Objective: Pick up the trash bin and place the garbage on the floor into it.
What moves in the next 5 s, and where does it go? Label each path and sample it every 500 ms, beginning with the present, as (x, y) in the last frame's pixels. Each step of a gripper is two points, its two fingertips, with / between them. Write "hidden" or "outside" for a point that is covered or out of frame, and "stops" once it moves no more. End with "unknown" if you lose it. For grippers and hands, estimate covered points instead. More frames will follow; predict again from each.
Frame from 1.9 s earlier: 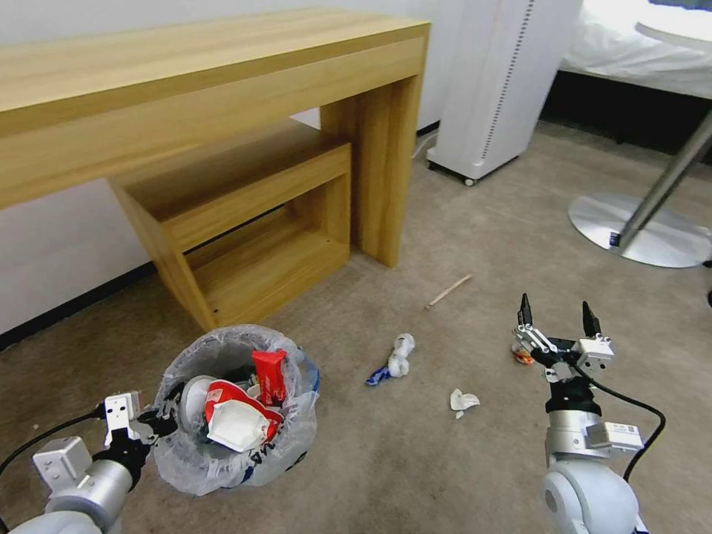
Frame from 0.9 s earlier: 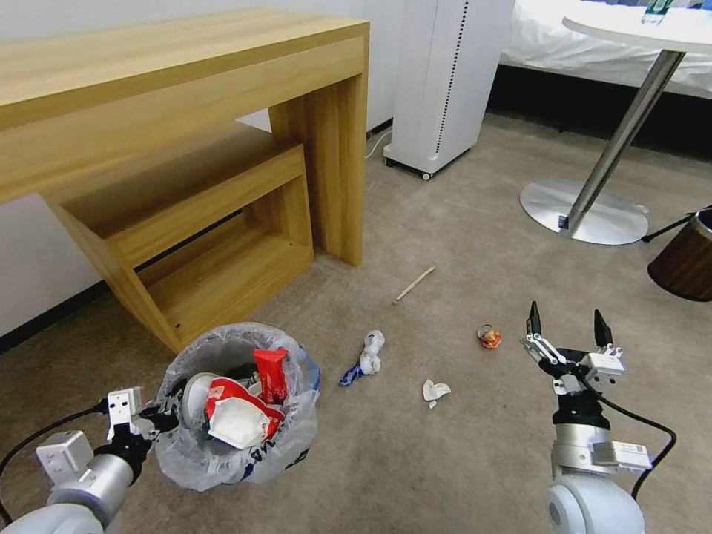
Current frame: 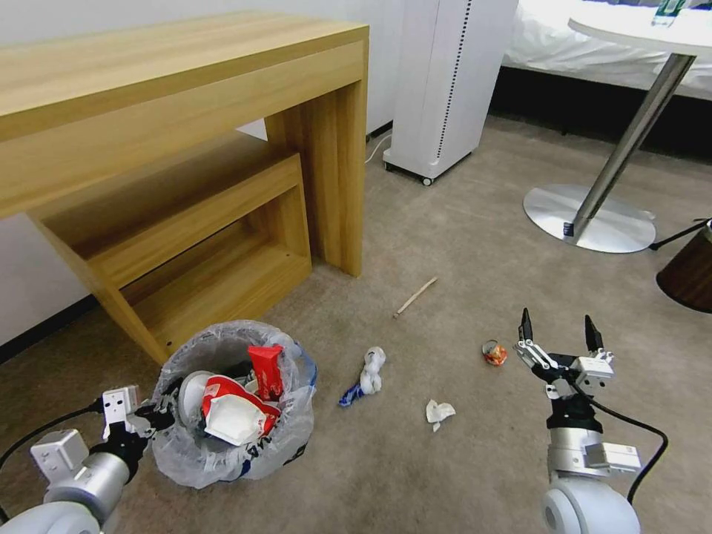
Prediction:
knotted white and blue plastic bag: (366, 376) (368, 397) (368, 414) (368, 414) (368, 414) (368, 414) (368, 414) (368, 414) (374, 413) (356, 341) (275, 331)
crumpled white paper: (439, 414) (445, 437) (448, 456) stops
crushed orange can: (494, 353) (503, 372) (507, 385) stops
wooden stick: (415, 297) (419, 310) (422, 320) stops
robot's left gripper: (179, 381)/(180, 381) (178, 383)/(179, 383) (179, 385)/(180, 385) (178, 386)/(179, 386) (173, 388)/(174, 388) (170, 388)/(171, 387) stops
robot's right gripper: (589, 320)/(527, 311) (584, 320)/(523, 313) (554, 343)/(504, 328) (486, 381)/(447, 361) (433, 382)/(397, 367) (404, 398)/(368, 388) (397, 402)/(361, 395) (389, 404)/(363, 399) (382, 403)/(376, 402) (367, 326)/(367, 326) (268, 313)/(268, 313)

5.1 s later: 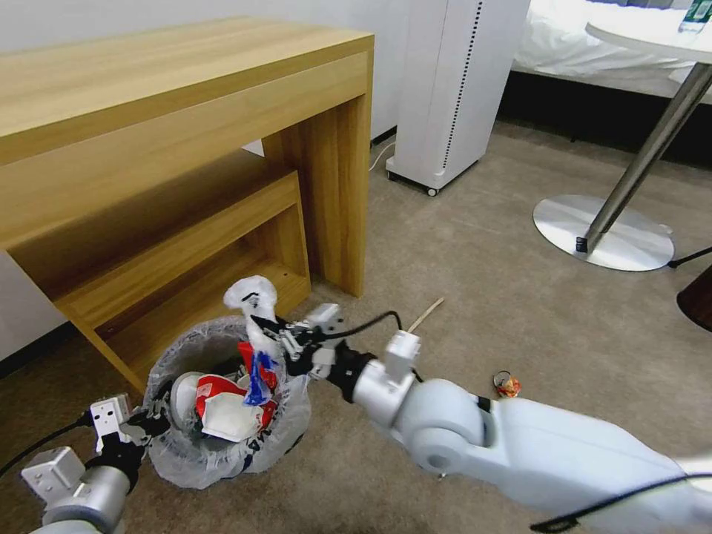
knotted white and blue plastic bag: (256, 333) (247, 347) (238, 361) (230, 373) stops
robot's right gripper: (255, 317)/(254, 317) (234, 338)/(234, 338) (214, 359)/(214, 359) (223, 374)/(223, 374) (229, 365)/(204, 380) (220, 345)/(168, 384) (341, 274)/(292, 288) (452, 378)/(407, 370) (482, 458)/(437, 442) (482, 458)/(439, 444) (477, 446)/(439, 437)

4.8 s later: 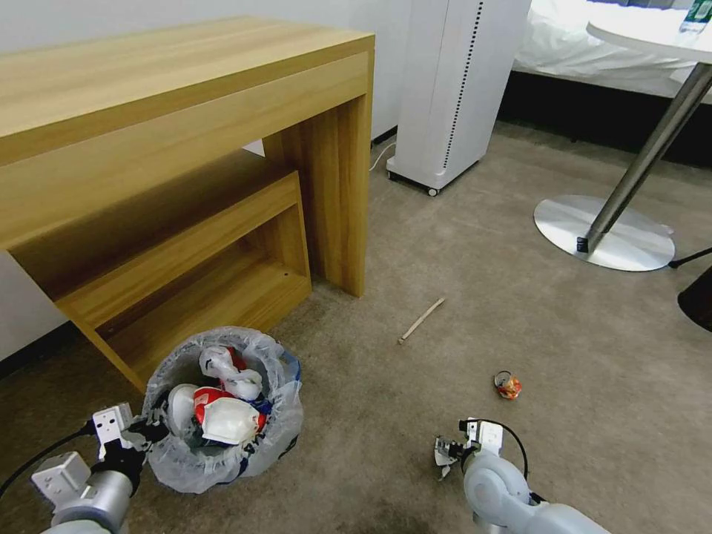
knotted white and blue plastic bag: (235, 377) (234, 374) (235, 372) (236, 372) (236, 370) (239, 368) stops
crumpled white paper: (448, 456) (448, 456) (448, 456) (451, 455) (416, 389) (308, 334) (231, 345) (214, 368) stops
robot's left gripper: (166, 394)/(167, 394) (165, 391)/(166, 391) (166, 389)/(166, 388) (166, 389)/(167, 389) (166, 387)/(167, 387) (170, 383)/(170, 383) (168, 382)/(169, 382) (167, 382)/(168, 382) (170, 384)/(171, 383) (167, 386)/(168, 385) (167, 380)/(168, 380)
robot's right gripper: (482, 448)/(441, 437) (469, 449)/(435, 442) (464, 452)/(442, 449) (455, 447)/(451, 447) (418, 386)/(417, 386) (288, 311)/(287, 311) (199, 353)/(199, 354) (216, 367)/(216, 367) (222, 358)/(194, 372) (248, 287)/(195, 309) (429, 195)/(383, 195)

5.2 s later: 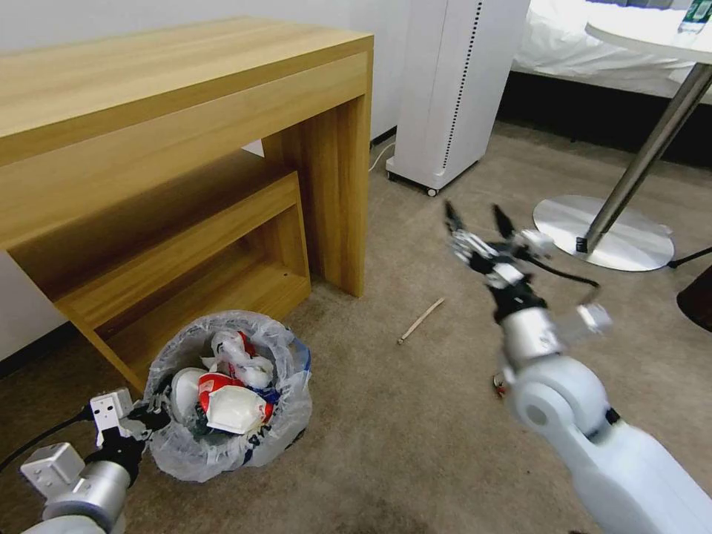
trash bin with plastic liner: (228, 396) (236, 399) (242, 405) (247, 408) (247, 411) (244, 411) (242, 410) (245, 411) (254, 423) (260, 439) (261, 443)
knotted white and blue plastic bag: (244, 364) (254, 367) (261, 374) (265, 377) (265, 378) (262, 378) (261, 378) (263, 380) (273, 393) (284, 411) (285, 413)
crumpled white paper: (217, 367) (226, 368) (233, 374) (238, 376) (237, 377) (235, 378) (233, 378) (236, 379) (246, 390) (258, 404) (259, 407)
crushed orange can: (507, 385) (507, 385) (503, 383) (488, 376) (472, 370) (469, 370) (468, 376) (476, 405) (481, 426) (482, 428) (486, 446)
wooden stick: (422, 320) (422, 320) (418, 320) (402, 318) (387, 316) (383, 317) (381, 322) (382, 344) (384, 358) (384, 360) (384, 374)
robot's left gripper: (170, 378)/(171, 378) (181, 377)/(182, 376) (189, 382)/(189, 382) (193, 384)/(193, 384) (192, 386)/(193, 386) (187, 384)/(187, 384) (188, 386)/(188, 386) (190, 386)/(190, 386) (205, 397)/(206, 397) (212, 402)/(213, 402) (214, 405)/(214, 405)
robot's right gripper: (507, 212)/(459, 207) (574, 284)/(517, 275) (580, 300)/(520, 290) (589, 309)/(529, 297) (590, 311)/(528, 300) (590, 315)/(528, 305) (591, 321)/(529, 310) (587, 321)/(526, 310) (581, 319)/(521, 309) (577, 318)/(517, 309) (574, 322)/(516, 313)

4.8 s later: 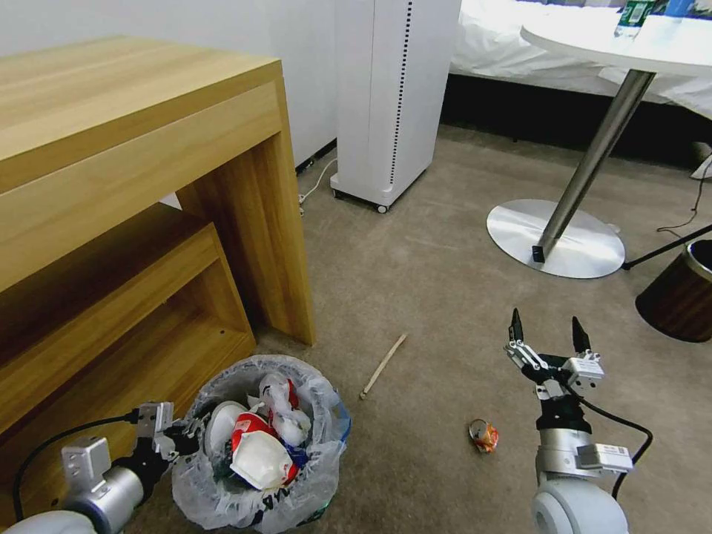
trash bin with plastic liner: (260, 444) (261, 442) (264, 437) (265, 434) (264, 435) (265, 435) (266, 433) (266, 430) stops
knotted white and blue plastic bag: (285, 413) (285, 413) (287, 408) (286, 406) (285, 406) (285, 406) (286, 404) (286, 401) stops
crushed orange can: (483, 435) (491, 463) (491, 463) (491, 463) (491, 463) (492, 460) (491, 434) (465, 383) (368, 337) (288, 330) (260, 367)
wooden stick: (384, 366) (385, 385) stops
robot's right gripper: (577, 321)/(518, 312) (567, 328)/(511, 317) (547, 425)/(498, 406) (541, 466)/(492, 458) (521, 463)/(476, 462) (509, 459)/(480, 460) (492, 441)/(486, 441) (469, 389)/(464, 390) (377, 310)/(373, 313) (276, 344)/(272, 348) (257, 381)/(253, 384)

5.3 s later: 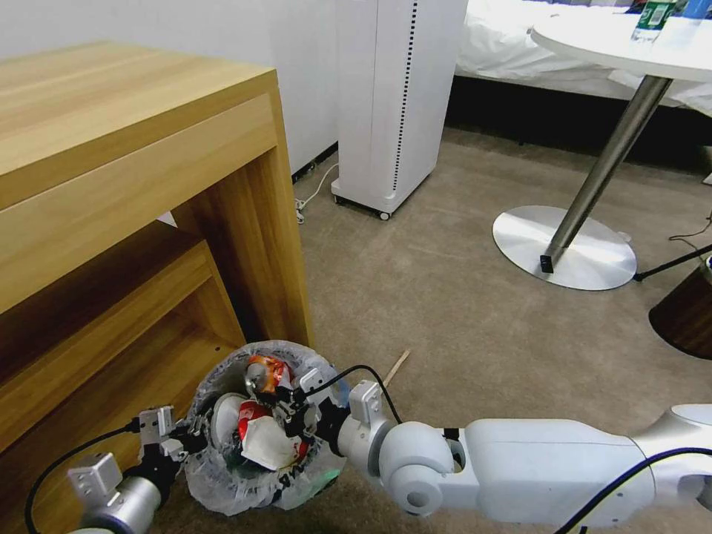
crushed orange can: (267, 375) (259, 386) (253, 395) (252, 401) (251, 401) (253, 400) (254, 398) stops
robot's right gripper: (267, 388)/(259, 393) (275, 378)/(242, 403) (371, 285)/(329, 282) (418, 351)/(383, 333) (396, 389)/(364, 369) (401, 396)/(369, 377) (402, 391)/(373, 375) (391, 387)/(370, 378) (391, 389)/(379, 384) (387, 388)/(385, 387) (390, 391)/(390, 391)

